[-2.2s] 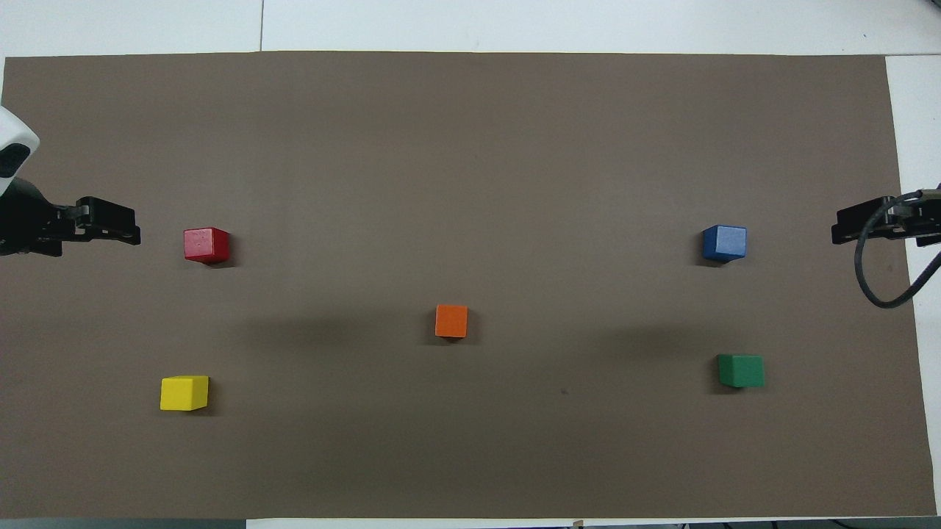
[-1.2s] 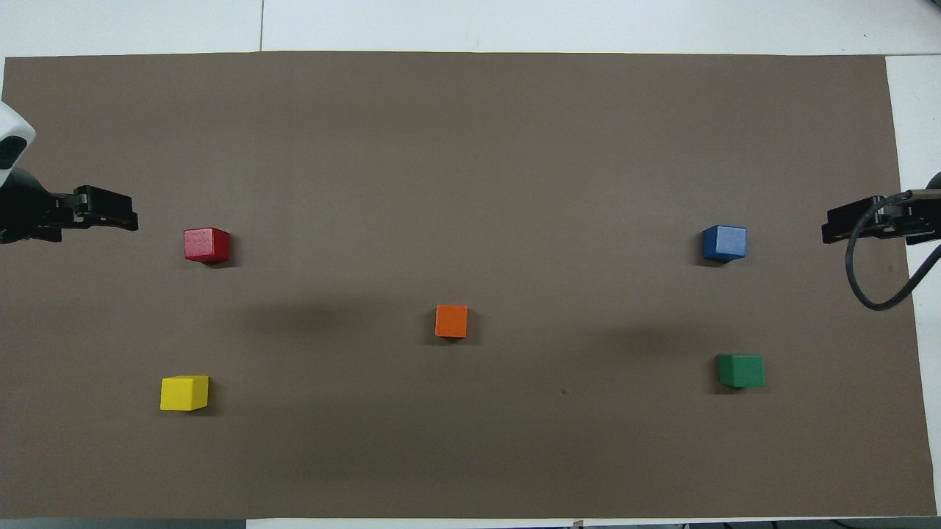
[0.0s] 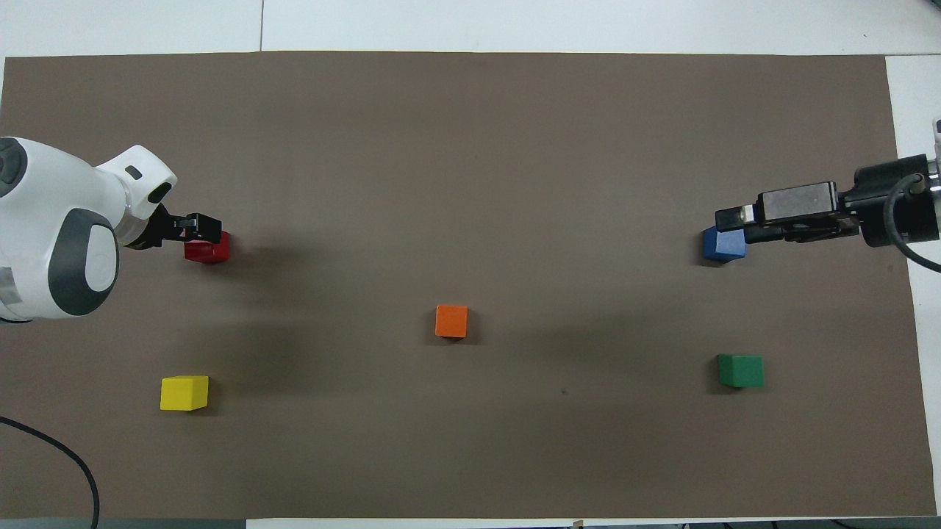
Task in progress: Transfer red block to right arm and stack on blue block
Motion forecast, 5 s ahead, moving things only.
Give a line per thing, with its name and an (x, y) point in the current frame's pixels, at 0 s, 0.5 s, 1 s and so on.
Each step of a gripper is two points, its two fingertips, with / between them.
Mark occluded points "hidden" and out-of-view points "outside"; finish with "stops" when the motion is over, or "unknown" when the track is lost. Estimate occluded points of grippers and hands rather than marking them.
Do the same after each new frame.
red block: (207, 245) (207, 245) (205, 247) (205, 238) (232, 236) (284, 232) (361, 267) (439, 281) (475, 282) (493, 287) (490, 285)
robot's left gripper: (212, 234)/(157, 238) (227, 238)/(175, 242) (219, 241)/(189, 244) (209, 216)/(182, 232) (250, 219)/(235, 255) (273, 200)/(269, 245) (366, 241)/(367, 287) (450, 262)/(457, 307) (482, 259)/(495, 303) stops
robot's right gripper: (746, 234)/(718, 223) (686, 239)/(692, 222) (639, 253)/(675, 244) (611, 263)/(668, 252) (567, 282)/(620, 269) (533, 275)/(581, 262) (497, 277)/(537, 266) (483, 279)/(522, 268) (472, 275)/(510, 264) (458, 275)/(493, 265) (456, 275)/(491, 265)

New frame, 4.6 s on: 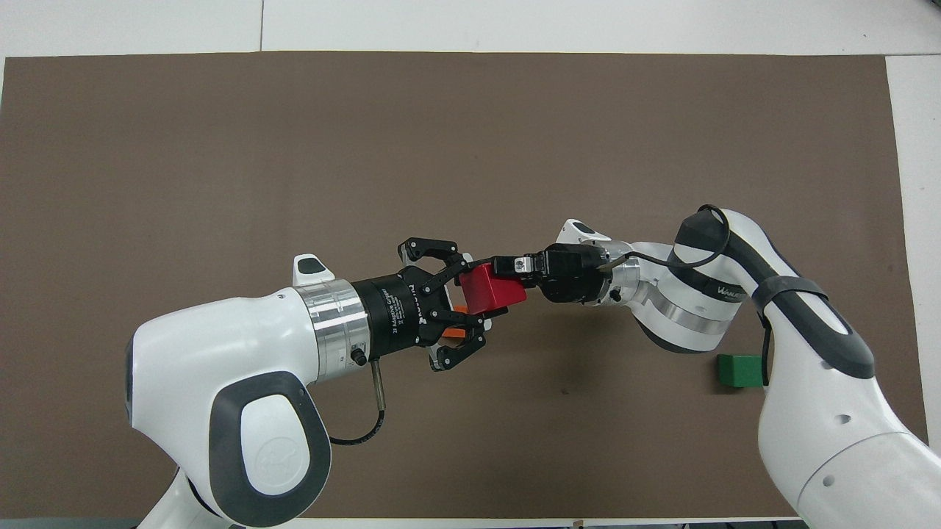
red block: (493, 287) (490, 285) (486, 283) (484, 281) (490, 271) (503, 246) (566, 218) (662, 195) (751, 199) (773, 207) (750, 213)
robot's left gripper: (489, 263)/(502, 305) (488, 261)/(501, 303) (481, 258)/(494, 299) (480, 257)/(494, 298) (468, 244)/(489, 304) (393, 209)/(420, 278) (270, 195)/(289, 265) (256, 229)/(242, 293) (208, 259)/(156, 291) (156, 265)/(89, 276) (142, 270)/(71, 278)
robot's right gripper: (457, 276)/(492, 265) (456, 274)/(489, 264) (459, 266)/(480, 259) (459, 264)/(479, 258) (465, 254)/(482, 247) (476, 234)/(486, 224) (550, 201)/(547, 185) (662, 182)/(642, 166) (764, 185)/(728, 180) (791, 190)/(753, 191) (768, 196)/(732, 196)

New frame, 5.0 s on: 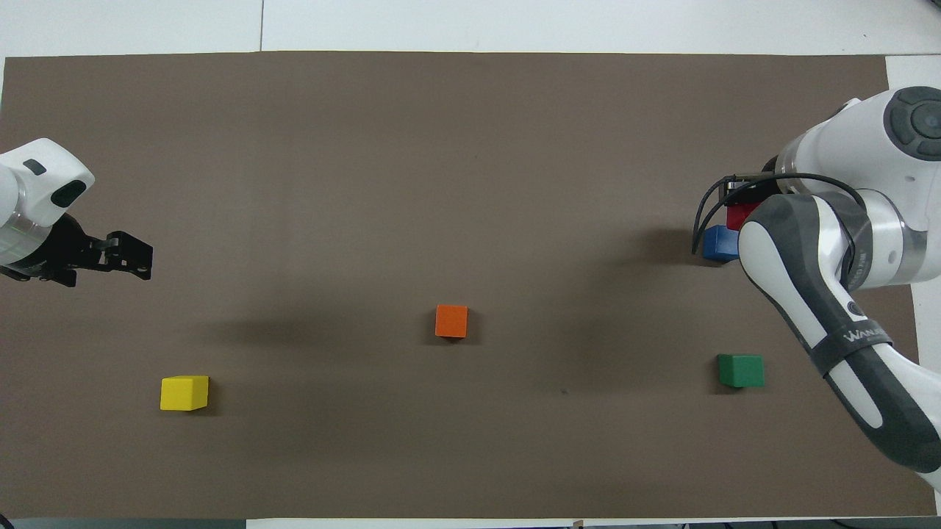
red block: (750, 213) (740, 228) stops
robot's left gripper: (142, 271)/(71, 278) (162, 277)/(91, 281) (133, 266)/(59, 261) (133, 247)/(59, 241) (130, 245)/(55, 238) (139, 244)/(65, 237) (142, 238)/(70, 234) (137, 237)/(64, 233) (127, 238)/(52, 234) stops
robot's right gripper: (768, 197)/(732, 197) (745, 217)/(712, 217) (750, 224)/(718, 222) (759, 224)/(727, 222) (755, 223)/(723, 222) (754, 223)/(722, 222) (754, 221)/(722, 220) (754, 220)/(722, 219) (767, 219)/(713, 217) (780, 211)/(722, 205) (824, 200)/(757, 192)

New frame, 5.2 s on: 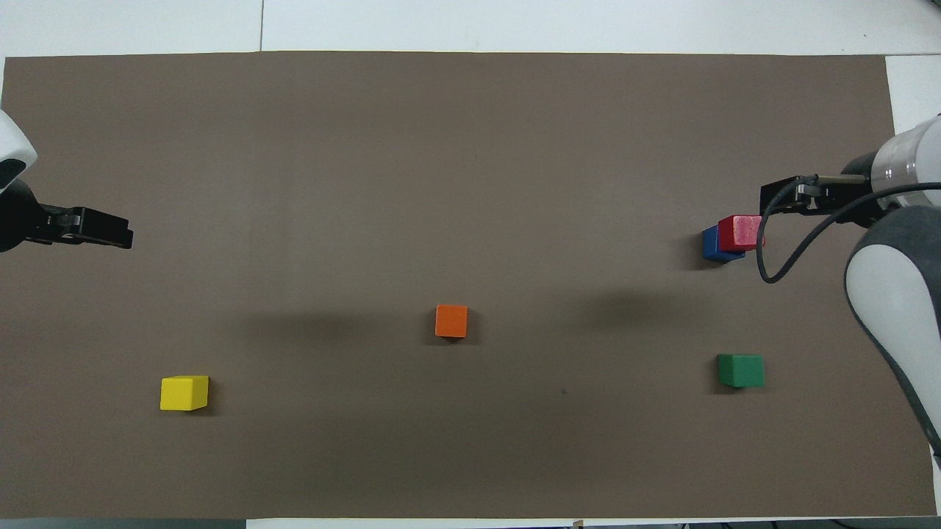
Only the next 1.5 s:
robot's right gripper: (839, 214)/(767, 207) (881, 243)/(803, 241) (893, 243)/(815, 240) (894, 242)/(815, 240)

